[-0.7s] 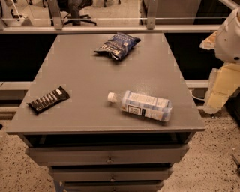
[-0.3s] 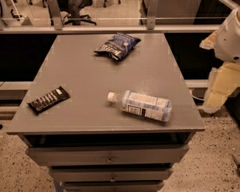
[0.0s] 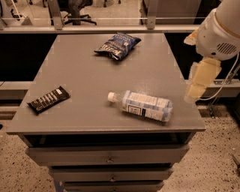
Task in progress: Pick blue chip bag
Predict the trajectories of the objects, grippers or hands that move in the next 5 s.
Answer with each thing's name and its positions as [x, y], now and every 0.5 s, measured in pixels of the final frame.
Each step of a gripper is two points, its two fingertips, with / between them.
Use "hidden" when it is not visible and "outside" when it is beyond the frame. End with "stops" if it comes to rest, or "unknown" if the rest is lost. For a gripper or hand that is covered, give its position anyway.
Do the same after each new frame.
blue chip bag: [118, 46] [118, 46] [118, 46] [118, 46] [118, 46] [118, 46] [117, 46] [117, 46] [117, 45] [116, 44] [116, 41]
robot gripper: [189, 101]/[185, 41] [157, 81]/[158, 29] [144, 73]/[148, 25] [138, 68]/[146, 23] [127, 57]/[142, 20] [116, 52]/[135, 25] [112, 50]/[132, 28] [112, 49]/[129, 30] [111, 49]/[127, 33] [116, 45]/[122, 37] [119, 40]/[122, 36]

